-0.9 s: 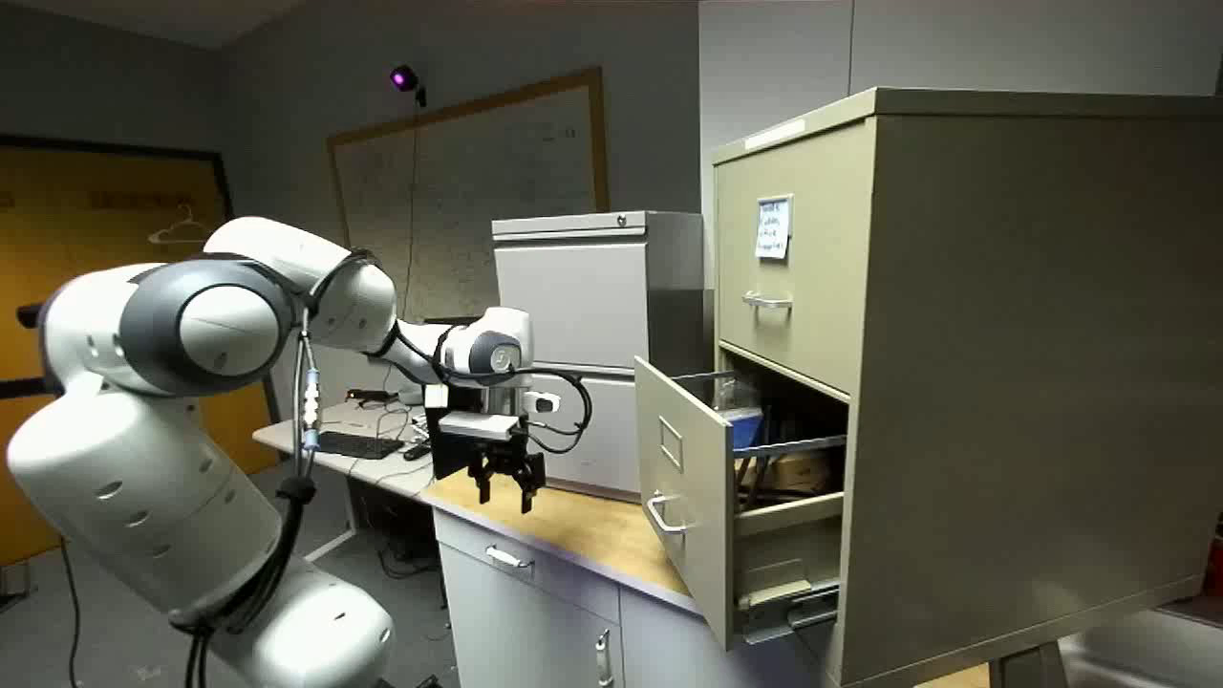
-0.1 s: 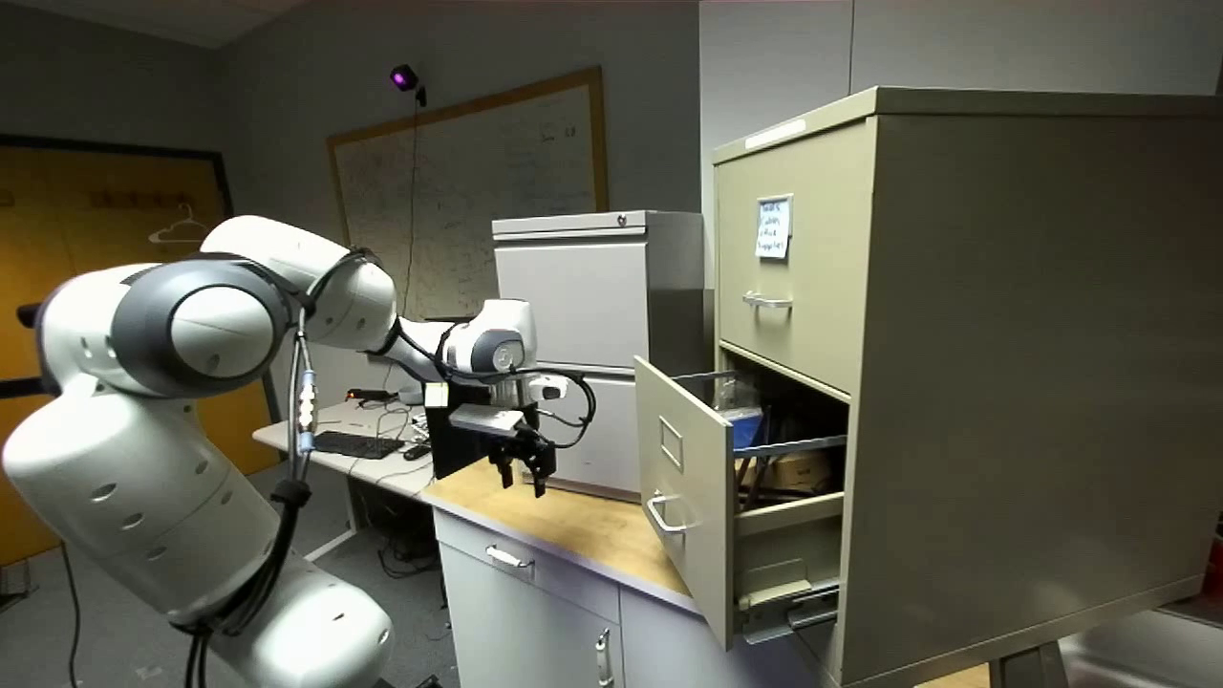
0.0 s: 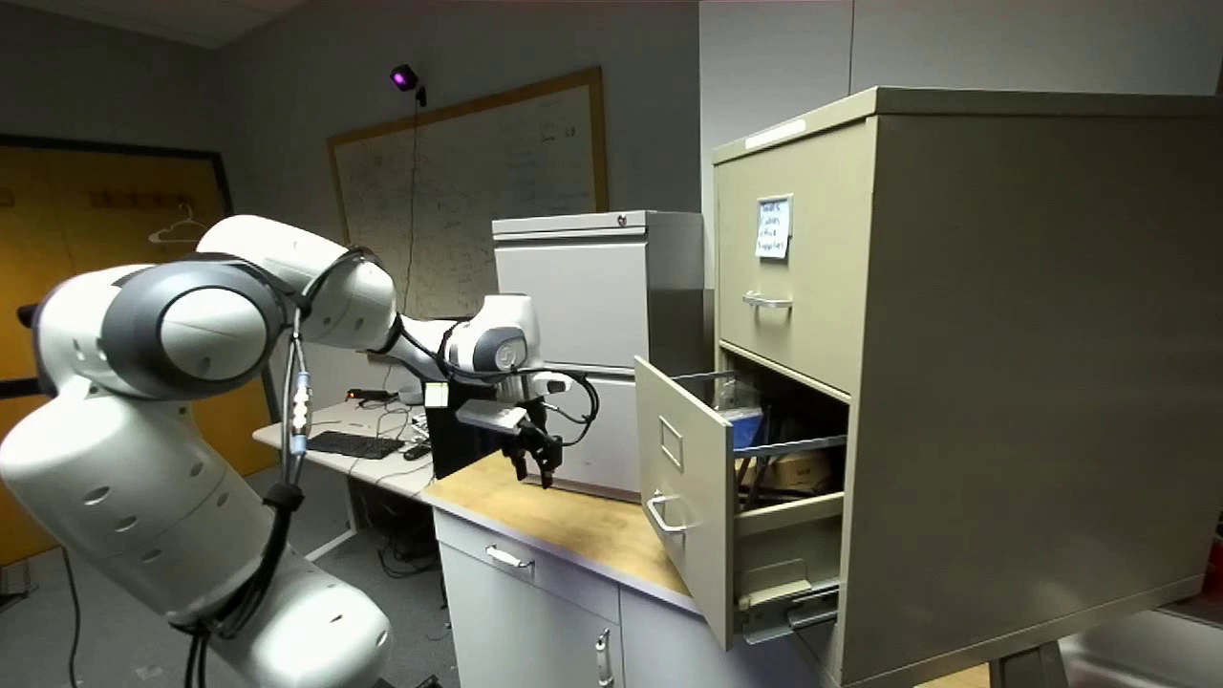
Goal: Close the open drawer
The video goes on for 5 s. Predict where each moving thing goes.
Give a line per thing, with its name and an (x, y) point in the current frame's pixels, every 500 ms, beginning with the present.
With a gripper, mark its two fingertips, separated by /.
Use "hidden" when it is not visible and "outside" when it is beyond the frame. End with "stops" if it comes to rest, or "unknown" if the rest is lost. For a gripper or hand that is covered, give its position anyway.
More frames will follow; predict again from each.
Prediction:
beige metal file drawer: (736, 491) (736, 491) (740, 491) (745, 489) (753, 487) (762, 485) (767, 484) stops
gripper: (549, 486)/(524, 478) (592, 461)/(588, 458) (647, 461)/(647, 460) (659, 456)/(659, 456) (675, 452)/(675, 452) (698, 444)/(698, 444) (712, 440)/(712, 440) (716, 437)/(716, 437) (706, 419)/(706, 419) (688, 394)/(688, 394) (714, 411)/(714, 411)

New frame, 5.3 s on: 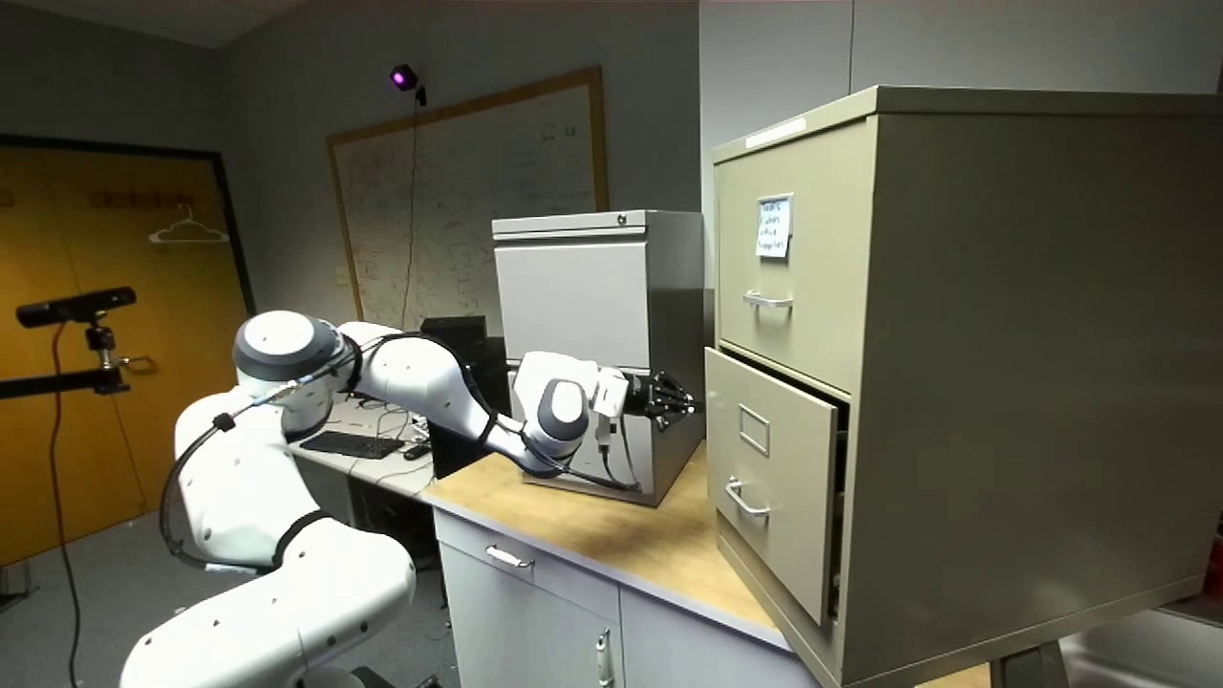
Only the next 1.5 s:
gripper: (703, 408)/(703, 408) (697, 399)/(697, 399) (737, 415)/(737, 414) (745, 413)/(745, 413)

